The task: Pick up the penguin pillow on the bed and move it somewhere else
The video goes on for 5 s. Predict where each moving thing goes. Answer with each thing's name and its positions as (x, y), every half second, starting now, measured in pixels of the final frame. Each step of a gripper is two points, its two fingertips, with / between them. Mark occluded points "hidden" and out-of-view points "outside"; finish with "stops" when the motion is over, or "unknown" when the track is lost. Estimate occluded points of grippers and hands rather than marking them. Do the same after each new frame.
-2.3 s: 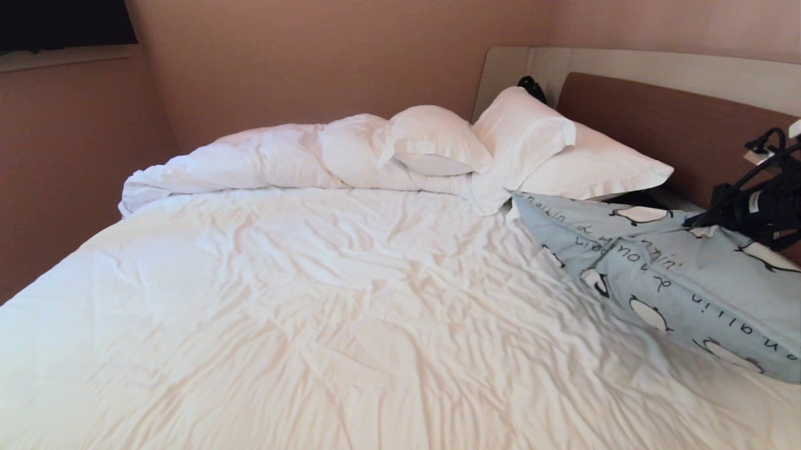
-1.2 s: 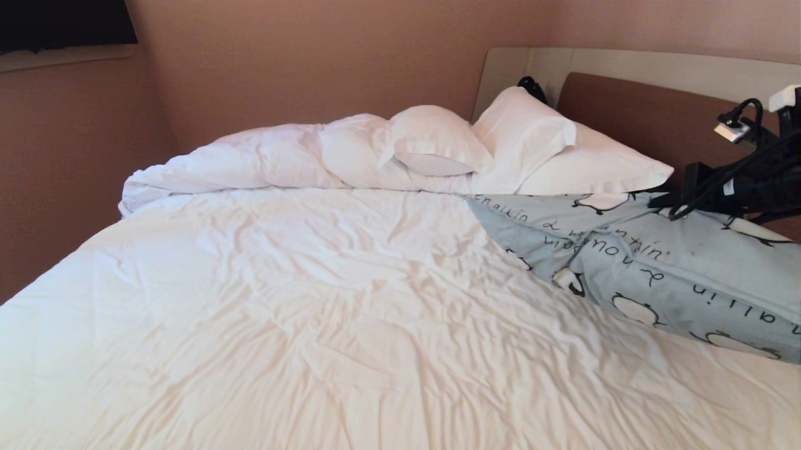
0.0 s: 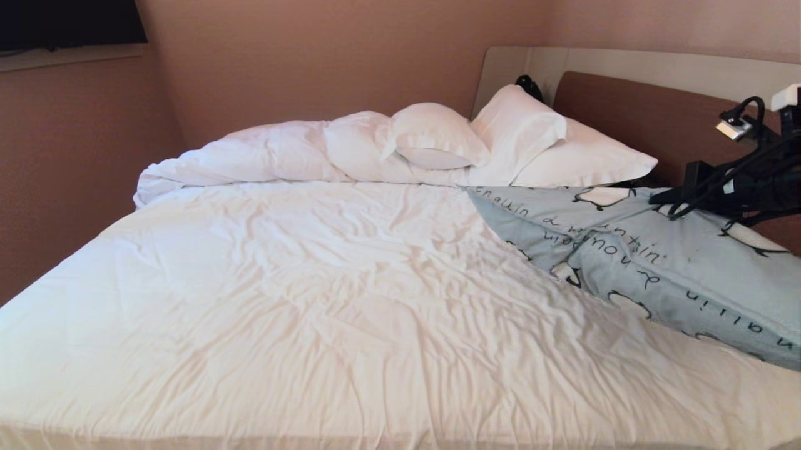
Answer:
blue penguin pillow: (670, 265) (673, 265) (671, 266) (670, 266) (669, 266) (668, 266) (667, 266) (660, 266) (631, 265) (602, 264) (554, 246)
robot's right gripper: (652, 193)/(652, 193) (650, 194)/(650, 194) (651, 194)/(652, 194) (652, 194)/(652, 194) (652, 194)/(652, 194) (651, 195)/(651, 195) (650, 194)/(650, 195) (646, 196)/(647, 196) (641, 196)/(642, 196) (587, 189)/(588, 189) (530, 177)/(530, 177)

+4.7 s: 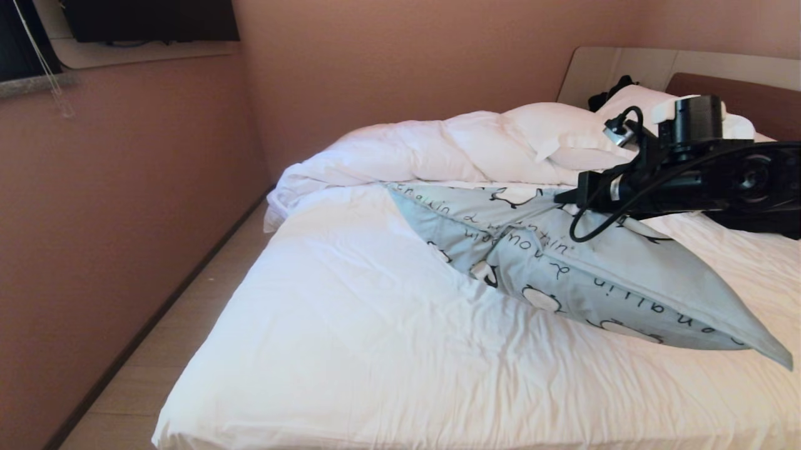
blue penguin pillow: (588, 264) (525, 231) (484, 243) (468, 264) (458, 297) (453, 312) stops
robot's right gripper: (556, 191)/(556, 191) (514, 162)/(514, 162) (472, 176)/(473, 176) (457, 200)/(457, 200) (436, 227)/(453, 223) (438, 217)/(474, 207) (537, 151)/(575, 147) (690, 132)/(691, 132) outside outside outside

